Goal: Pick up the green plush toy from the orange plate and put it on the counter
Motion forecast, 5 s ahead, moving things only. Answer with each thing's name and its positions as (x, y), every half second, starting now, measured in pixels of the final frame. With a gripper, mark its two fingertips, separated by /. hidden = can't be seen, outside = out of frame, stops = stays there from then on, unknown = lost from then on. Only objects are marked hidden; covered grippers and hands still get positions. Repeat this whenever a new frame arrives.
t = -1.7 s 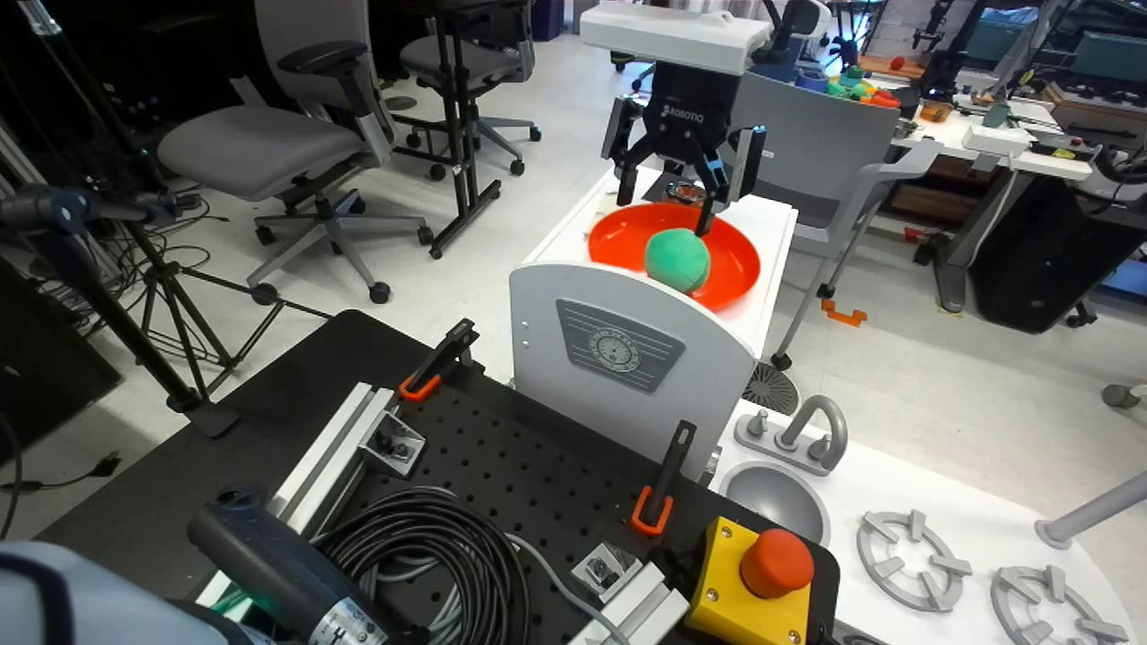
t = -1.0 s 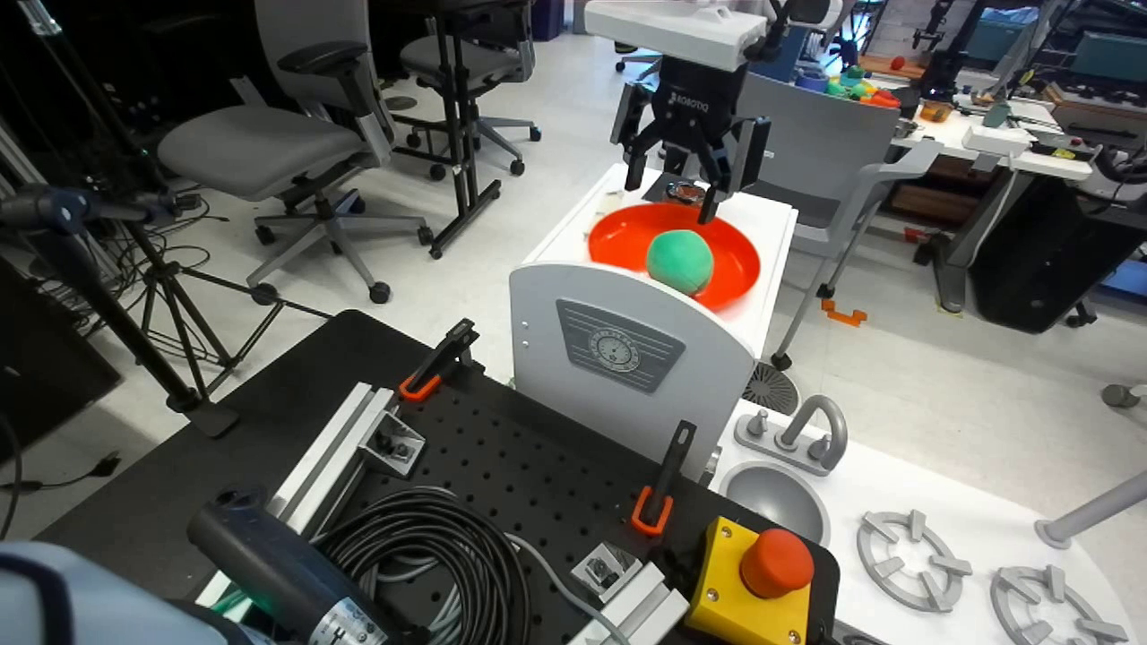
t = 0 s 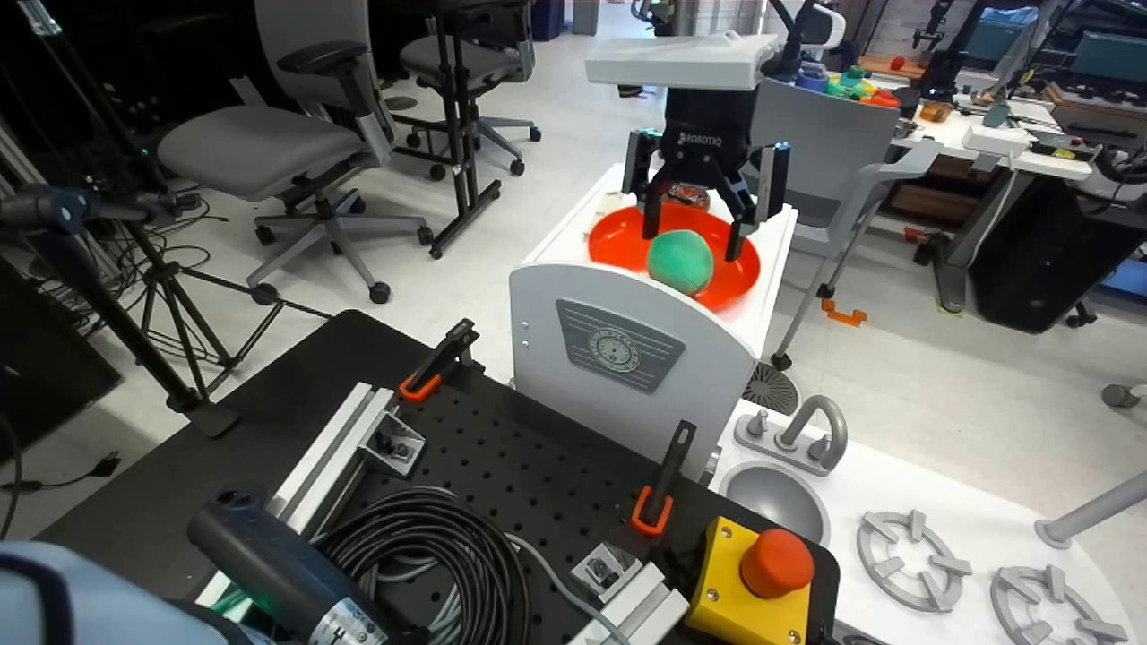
green plush toy: (679, 262) (681, 264) (683, 265) (683, 260) (686, 229) (680, 179) (687, 142) (714, 112) (741, 101) (755, 98) (760, 96)
gripper: (730, 258)/(653, 239) (707, 264)/(671, 254) (696, 260)/(682, 257) (697, 256)/(684, 253) (701, 225)/(688, 222) (694, 173)/(681, 168) (700, 137)/(688, 131) (732, 111)/(721, 104) (761, 99)/(750, 92) (774, 99)/(764, 92) (779, 95)/(769, 89)

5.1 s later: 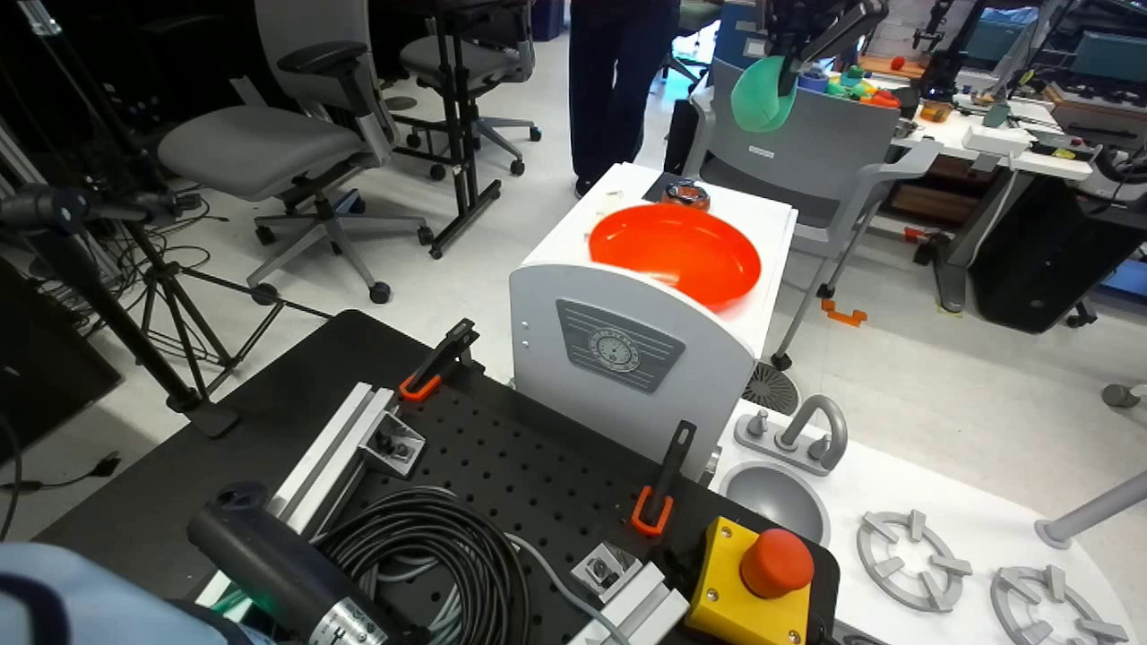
green plush toy: (762, 95) (758, 92) (758, 87) (771, 71) (774, 68) (756, 105) (745, 139) (749, 153) (769, 150) (797, 142) (812, 160)
gripper: (778, 96)/(768, 89) (772, 94)/(762, 87) (771, 88)/(761, 81) (786, 71)/(776, 64) (788, 68)/(778, 61) (768, 105)/(758, 98) (757, 144)/(747, 138) (759, 155)/(749, 149) (781, 150)/(771, 144) (810, 140)/(801, 133) (828, 161)/(818, 155)

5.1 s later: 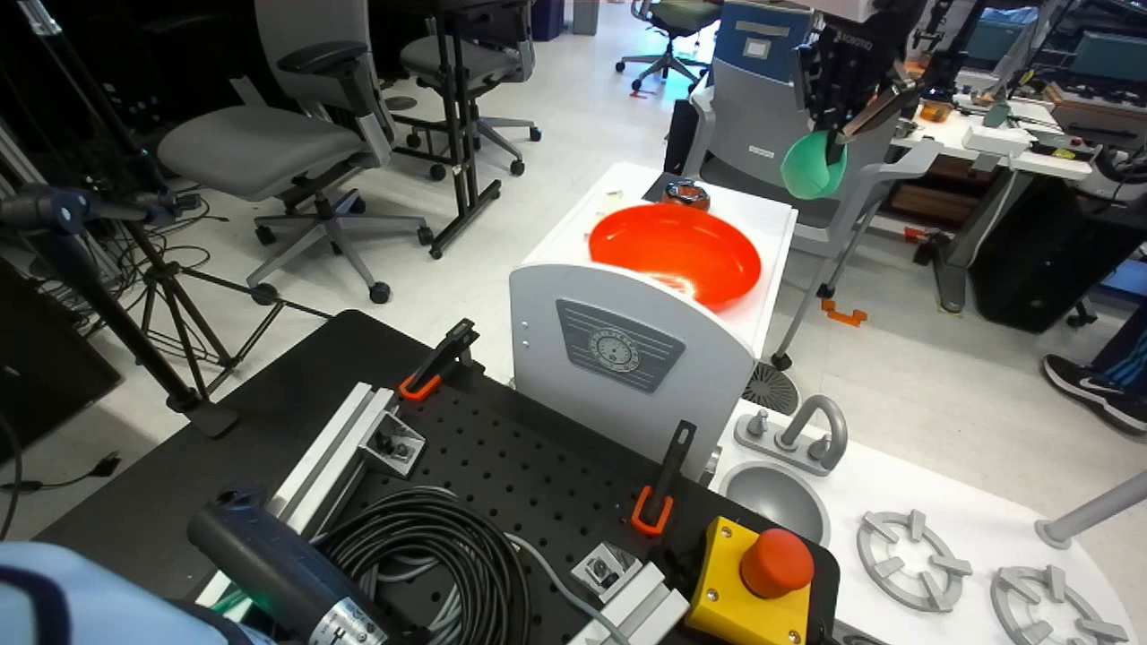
green plush toy: (814, 165) (797, 163) (781, 168) (779, 170) (775, 174) (765, 193) (777, 206) stops
gripper: (826, 164)/(816, 158) (807, 161)/(796, 156) (794, 167)/(784, 162) (793, 170)/(782, 165) (789, 171)/(778, 166) (789, 180)/(760, 168) (809, 181)/(745, 154) stops

